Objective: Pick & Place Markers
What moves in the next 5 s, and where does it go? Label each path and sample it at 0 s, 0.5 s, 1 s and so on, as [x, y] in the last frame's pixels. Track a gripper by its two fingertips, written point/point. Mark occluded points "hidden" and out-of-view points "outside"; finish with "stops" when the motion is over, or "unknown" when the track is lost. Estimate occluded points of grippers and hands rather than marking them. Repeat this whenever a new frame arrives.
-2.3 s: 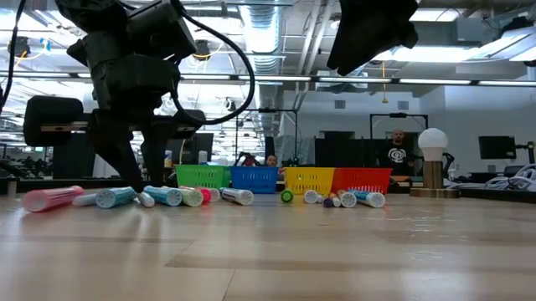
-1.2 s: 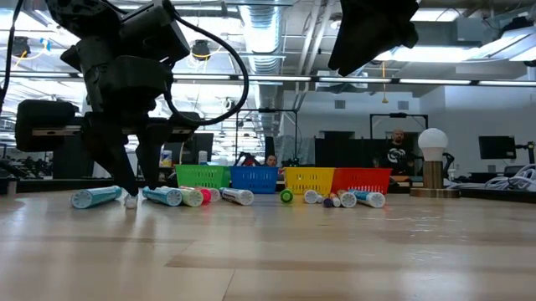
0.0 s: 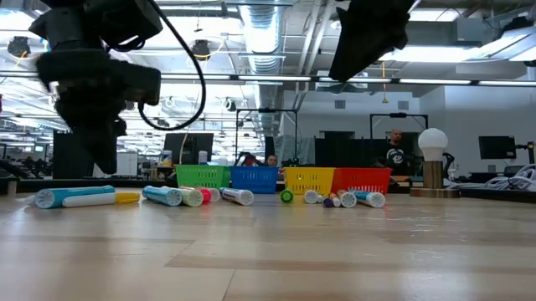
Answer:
white marker with yellow cap: [101, 199] [101, 199] [101, 199] [103, 199] [105, 199] [114, 179] [158, 107] [217, 21] [231, 3] [236, 2] hidden
thick pink marker: hidden [1, 195] [4, 196] [11, 197] [21, 198] stops
robot's left gripper: [112, 175]/[110, 171] [129, 168]/[137, 162] [118, 186]/[127, 181] [113, 209]/[122, 207] [118, 210]/[122, 209] [129, 194]/[133, 192] [186, 111]/[190, 106] outside outside outside outside
robot's right gripper: [333, 81]/[339, 83] [330, 96]/[336, 95] [328, 96]/[334, 95] [328, 95]/[333, 95] [325, 93]/[330, 93] [322, 92]/[327, 92] [303, 80]/[309, 83] [248, 11]/[252, 28] outside/[241, 26] outside/[234, 10] outside

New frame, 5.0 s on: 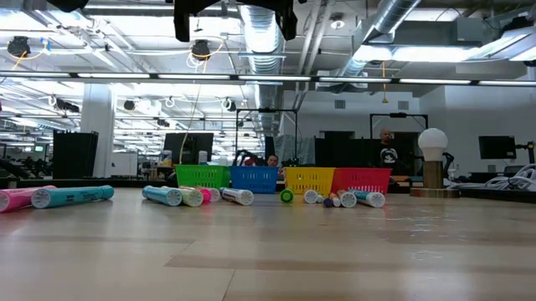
robot's left gripper: outside outside outside outside [206, 2]/outside [163, 47]/[164, 34] [103, 93]/[120, 82] [85, 127]/[107, 123] [50, 155]/[75, 155] [51, 175]/[79, 172] [53, 190]/[82, 185]
robot's right gripper: outside [234, 12]/[235, 15] [325, 119]/[326, 119] [359, 147]/[361, 148] [360, 147]/[369, 148] [345, 78]/[352, 84] [335, 44]/[341, 52] [329, 44]/[335, 50] [325, 51]/[331, 56] stops

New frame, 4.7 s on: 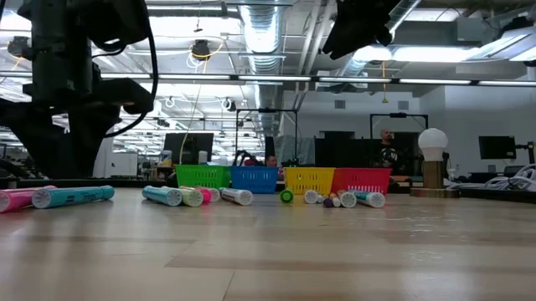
robot's left gripper: [53, 180]/[82, 176] [52, 191]/[81, 187] [53, 191]/[83, 186] [50, 191]/[79, 186] [47, 191]/[76, 186] [50, 187]/[79, 182] [53, 184]/[82, 180] [59, 184]/[87, 179] [58, 183]/[87, 178] [58, 192]/[87, 187] [48, 198]/[78, 193]

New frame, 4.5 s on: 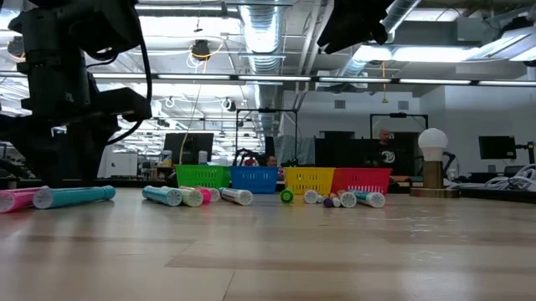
thick pink marker: [24, 199] [13, 197] [2, 196] [12, 198] [19, 199] [13, 198] stops
thick teal marker: [75, 196] [69, 196] [64, 196] [66, 196] [69, 196] [71, 196] [86, 196] [104, 196] stops
robot's left gripper: [58, 192]/[87, 187] [48, 198]/[78, 193] [51, 197]/[81, 193] [54, 194]/[83, 189] [50, 194]/[79, 188] [50, 192]/[79, 186] [48, 190]/[76, 185] [51, 192]/[79, 187] [55, 192]/[82, 186] [48, 197]/[76, 192] [49, 203]/[77, 197]

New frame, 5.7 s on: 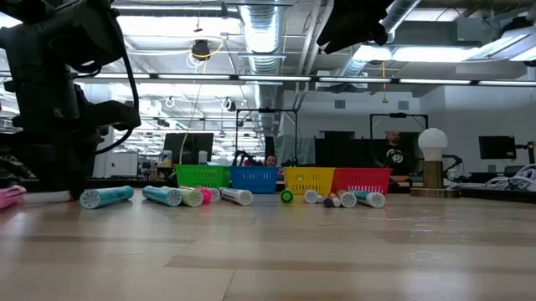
white marker with orange cap: [50, 197] [55, 194] [59, 190] [79, 168] [113, 140] [153, 96] [194, 48] [205, 29] hidden hidden hidden
robot's left gripper: [66, 201]/[75, 199] [69, 200]/[77, 198] [75, 193]/[84, 191] [91, 172]/[98, 169] [122, 143]/[128, 138] [174, 93]/[178, 87] [204, 45]/[206, 39] [215, 12]/[215, 5] outside outside outside
robot's right gripper: [319, 45]/[325, 52] [319, 45]/[325, 52] [319, 45]/[325, 53] [319, 45]/[325, 53] [318, 45]/[324, 52] [313, 38]/[319, 46] [311, 36]/[317, 44] [301, 22]/[308, 32] outside outside outside/[257, 3]

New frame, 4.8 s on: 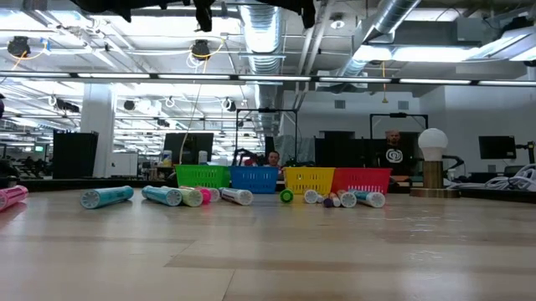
white marker with orange cap: hidden hidden hidden hidden hidden hidden [323, 94] [350, 127] hidden hidden hidden
robot's left gripper: outside outside outside outside outside outside [226, 13]/outside [217, 38]/[219, 14] [216, 44]/[219, 20] [216, 44]/[218, 20] [210, 60]/[215, 39]
robot's right gripper: outside outside outside outside outside outside [308, 95]/[309, 96] [351, 134]/[353, 135] [360, 153]/[365, 154] [353, 150]/[362, 152] [327, 98]/[335, 100]

